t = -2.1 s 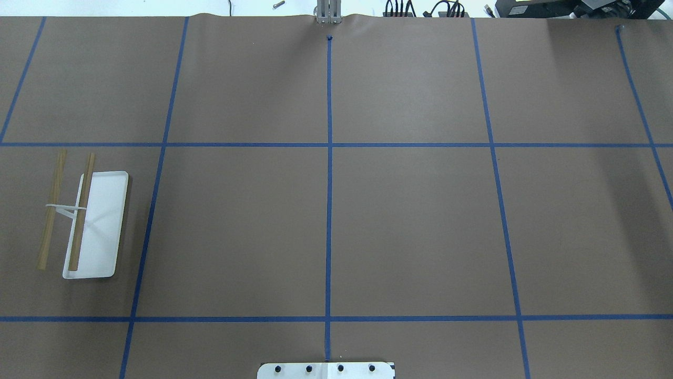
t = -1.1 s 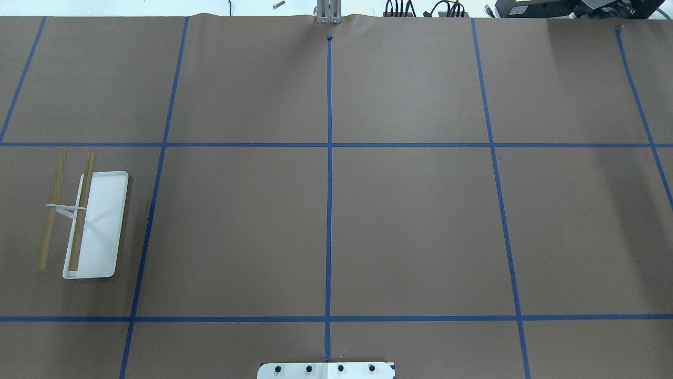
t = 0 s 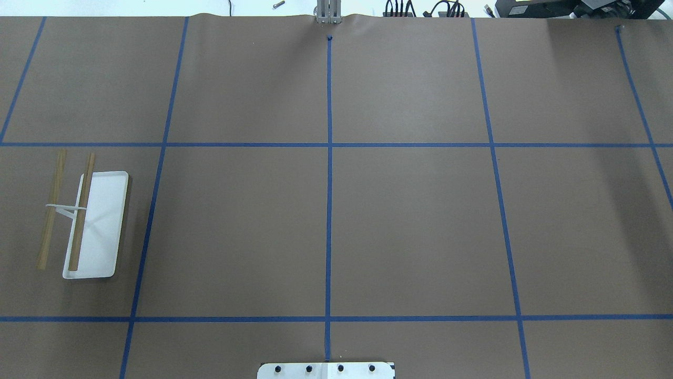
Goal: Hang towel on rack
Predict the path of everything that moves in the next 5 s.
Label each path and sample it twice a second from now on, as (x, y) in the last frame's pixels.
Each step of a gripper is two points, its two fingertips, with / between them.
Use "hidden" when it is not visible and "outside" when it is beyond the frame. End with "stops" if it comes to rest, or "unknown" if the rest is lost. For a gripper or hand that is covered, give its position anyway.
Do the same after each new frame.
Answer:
grey and blue towel: hidden hidden hidden hidden hidden hidden hidden hidden hidden (571, 70) (505, 110)
robot's left gripper: outside outside outside outside outside outside outside outside outside outside (18, 75)/(59, 64)
robot's right gripper: outside outside outside outside outside outside outside outside outside (586, 39)/(587, 39) (503, 90)/(504, 90)

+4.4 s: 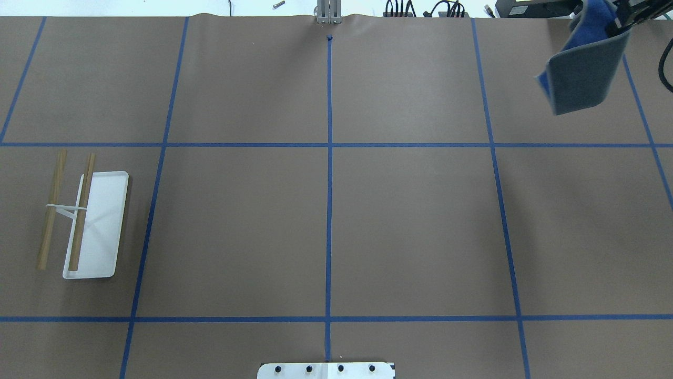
grey and blue towel: (585, 61) (519, 101) (454, 141) (412, 168) (400, 179) (391, 184) (388, 184) (388, 184) (389, 185) (359, 153) (301, 138)
robot's left gripper: outside outside/(22, 67) (124, 78)/(162, 57) (219, 95)/(254, 62) (306, 123)/(339, 84) (352, 140)/(388, 99) (369, 148)/(403, 110) (380, 143)/(400, 120) (389, 133)/(390, 132) (380, 121)/(381, 120) (314, 96)/(315, 95)
robot's right gripper: (608, 33)/(609, 32) (520, 77)/(522, 76) (458, 128)/(460, 128) (428, 154)/(430, 154) (415, 168)/(416, 167) (409, 171)/(410, 170) (404, 171)/(406, 170) (404, 171)/(406, 170) (405, 171)/(406, 170) (411, 181)/(432, 167) (477, 179)/(524, 152)

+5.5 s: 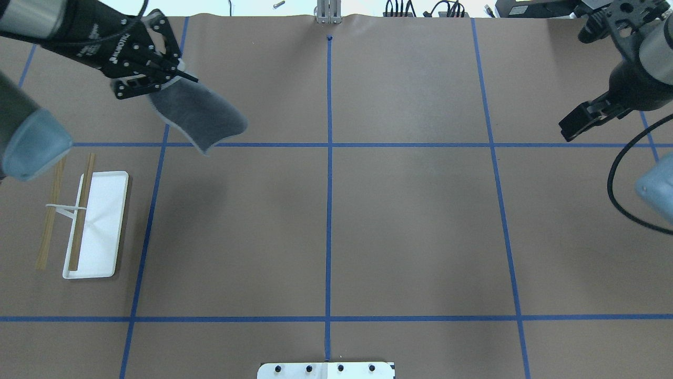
grey and blue towel: (198, 112) (123, 149) (69, 180) (64, 190) (63, 193) (62, 194) (81, 194) stops
robot's left gripper: (195, 83)/(195, 82) (108, 119)/(109, 118) (35, 153)/(35, 152) (7, 175)/(7, 175) outside outside outside outside outside outside outside
robot's right gripper: (567, 135)/(614, 114) (612, 111)/(658, 98) (631, 101)/outside (644, 102)/outside (655, 113)/outside (656, 115)/outside (663, 124)/outside outside outside outside outside

